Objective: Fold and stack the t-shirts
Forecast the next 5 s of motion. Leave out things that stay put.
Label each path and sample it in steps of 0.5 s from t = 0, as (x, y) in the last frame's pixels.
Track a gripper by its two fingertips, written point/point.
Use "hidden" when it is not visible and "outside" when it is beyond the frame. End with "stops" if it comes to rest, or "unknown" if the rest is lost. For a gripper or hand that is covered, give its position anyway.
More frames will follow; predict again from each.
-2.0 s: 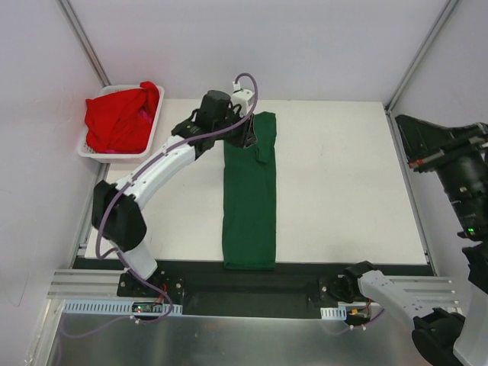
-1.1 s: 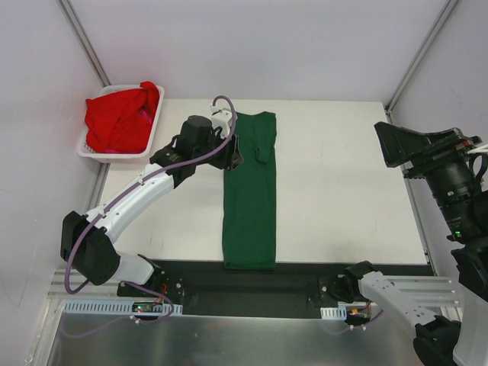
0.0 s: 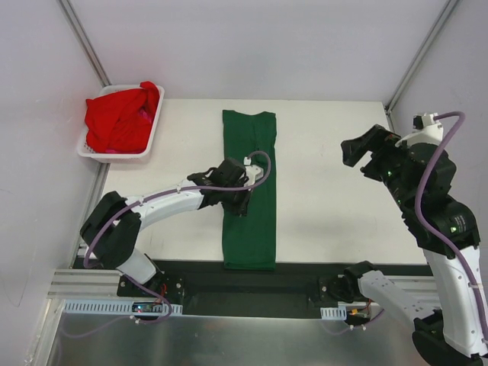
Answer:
dark green t-shirt: (249, 190) (251, 188) (251, 182) (248, 175) stops
robot's left gripper: (247, 212)/(247, 213) (246, 218)/(246, 218) (245, 208)/(246, 208) (240, 199)/(241, 199) (237, 195)/(244, 199) (219, 230)/(224, 232) (218, 233)/(224, 235) (212, 230)/(219, 232) (210, 233)/(218, 235) stops
robot's right gripper: (344, 142)/(372, 152) (343, 152)/(371, 163) (346, 154)/(374, 165) (345, 155)/(374, 166) (332, 170)/(358, 179) (302, 215)/(324, 222) (275, 231)/(297, 235) (263, 239)/(284, 241) (255, 238)/(274, 240) (254, 238)/(270, 240) (253, 236)/(266, 239)

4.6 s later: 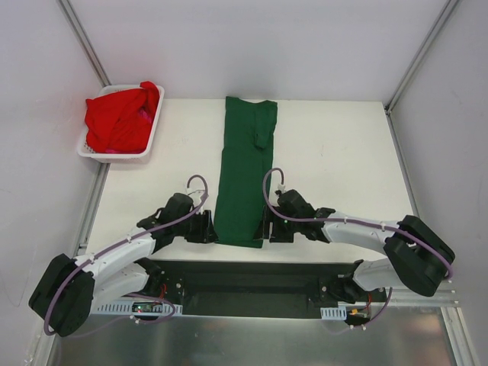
dark green t-shirt: (246, 172) (246, 172) (246, 172) (246, 172) (246, 172) (246, 173) (247, 170) (248, 163) (248, 156) (249, 149) (249, 146)
robot's left gripper: (209, 237)/(218, 238) (213, 234)/(221, 235) (217, 232)/(225, 233) (218, 232)/(226, 233) (219, 232)/(226, 233) (222, 233)/(222, 233) (225, 228)/(225, 228) (227, 211)/(227, 211) (227, 190)/(228, 190) (229, 169)/(230, 169) (230, 157)/(231, 157)
robot's right gripper: (254, 238)/(269, 240) (253, 236)/(266, 239) (254, 238)/(265, 240) (257, 239)/(264, 241) (255, 239)/(263, 241) (259, 240)/(259, 240) (262, 234)/(262, 234) (269, 220)/(269, 220) (269, 193)/(269, 193) (270, 170)/(270, 170) (270, 160)/(270, 160)

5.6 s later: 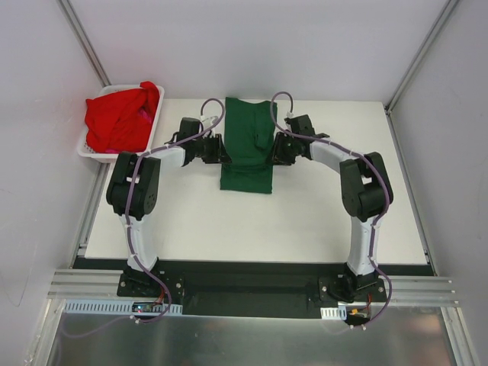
robot's left gripper: (228, 160)/(232, 159) (220, 151)/(232, 150) (232, 158)/(232, 158) (250, 187)/(251, 187) (256, 178)/(256, 178) (257, 177)/(258, 177) (250, 170)/(250, 170) (247, 169)/(247, 169) (250, 157)/(250, 157) (250, 144)/(251, 145) (243, 127)/(246, 129)
robot's right gripper: (267, 161)/(272, 163) (270, 154)/(283, 158) (286, 154)/(298, 158) (293, 165)/(307, 169) (296, 170)/(310, 174) (296, 170)/(311, 174) (297, 171)/(311, 175) (298, 173)/(312, 177) (298, 173)/(312, 178) (300, 175)/(315, 180) (297, 179)/(312, 184)

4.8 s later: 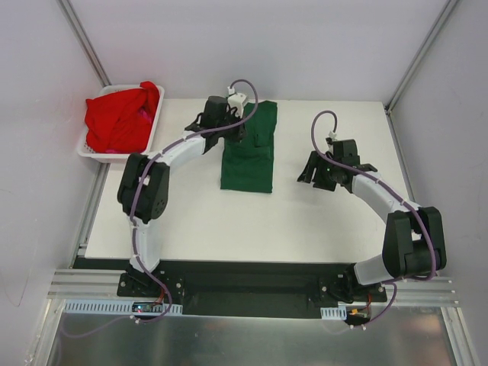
robot's left gripper: (247, 134)/(247, 134) (226, 160)/(238, 164) (224, 170)/(230, 172) (255, 150)/(255, 150) (263, 150)/(263, 150) (262, 146)/(262, 146) (260, 142)/(260, 142) (258, 150)/(258, 149) (260, 145)/(260, 145) (258, 127)/(258, 126) (233, 184)/(235, 184)
robot's right gripper: (299, 180)/(313, 184) (286, 184)/(302, 190) (273, 185)/(284, 189) (278, 177)/(294, 179) (282, 180)/(299, 182) (285, 180)/(302, 183) (290, 181)/(307, 184) (293, 180)/(310, 184) (295, 183)/(312, 187) (298, 187)/(315, 190) (289, 194)/(309, 199)

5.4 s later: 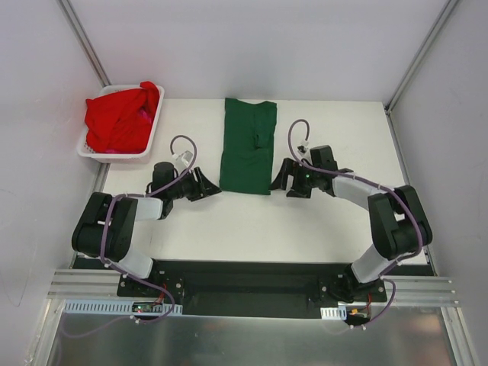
dark green t-shirt: (248, 147) (248, 147) (248, 147) (248, 147) (248, 147) (248, 148) (248, 150) (242, 167) (244, 182) (250, 187) (251, 183)
robot's left gripper: (215, 190)/(221, 189) (211, 187)/(220, 183) (212, 185)/(221, 181) (218, 182)/(227, 179) (225, 183)/(230, 182) (225, 184)/(229, 183) (228, 186)/(228, 186) (230, 207)/(230, 207) (226, 223)/(226, 223) (223, 226)/(223, 226) (224, 214)/(225, 214)
robot's right gripper: (269, 188)/(286, 194) (263, 182)/(279, 188) (262, 182)/(277, 188) (260, 182)/(273, 188) (261, 185)/(271, 189) (263, 188)/(269, 191) (266, 192)/(266, 192) (269, 205)/(269, 205) (273, 223)/(273, 223) (276, 233)/(276, 233) (278, 222)/(278, 222)

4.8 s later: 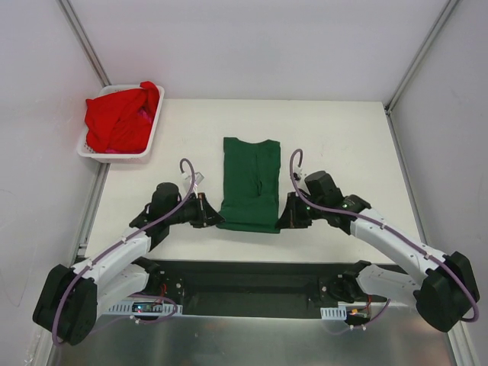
dark green t-shirt: (251, 186) (251, 180) (252, 174) (252, 171) (252, 168) (253, 160) (253, 154) stops
robot's left gripper: (224, 218)/(224, 218) (226, 206)/(226, 206) (232, 182)/(233, 182) (235, 163)/(235, 163) (236, 154)/(236, 154) (240, 139)/(241, 139) (235, 135)/(247, 132) (230, 132)/(242, 129) (236, 134)/(238, 133) (235, 126)/(242, 126) (238, 130)/(239, 130)
robot's right gripper: (277, 226)/(277, 226) (277, 215)/(277, 215) (279, 192)/(279, 192) (279, 171)/(279, 171) (276, 167)/(276, 167) (278, 153)/(278, 153) (277, 154)/(288, 158) (278, 151)/(288, 155) (278, 166)/(288, 169) stops

